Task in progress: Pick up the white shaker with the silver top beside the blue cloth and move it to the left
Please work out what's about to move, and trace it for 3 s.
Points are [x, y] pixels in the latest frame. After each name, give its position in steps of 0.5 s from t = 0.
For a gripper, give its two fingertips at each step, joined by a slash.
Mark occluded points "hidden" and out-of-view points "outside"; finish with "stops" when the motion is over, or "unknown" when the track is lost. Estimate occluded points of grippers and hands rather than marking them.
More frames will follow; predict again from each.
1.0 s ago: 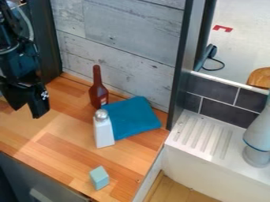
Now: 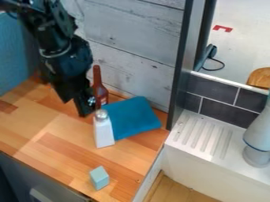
white shaker with silver top: [104, 130] [104, 130] [106, 131] [107, 131] [99, 127] [68, 115] [26, 119]
black robot gripper: [65, 103]/[83, 117] [71, 105]/[89, 121] [84, 110]/[101, 124] [97, 114]/[113, 126] [90, 110]/[104, 119] [55, 98]/[70, 104] [11, 104]/[27, 109]

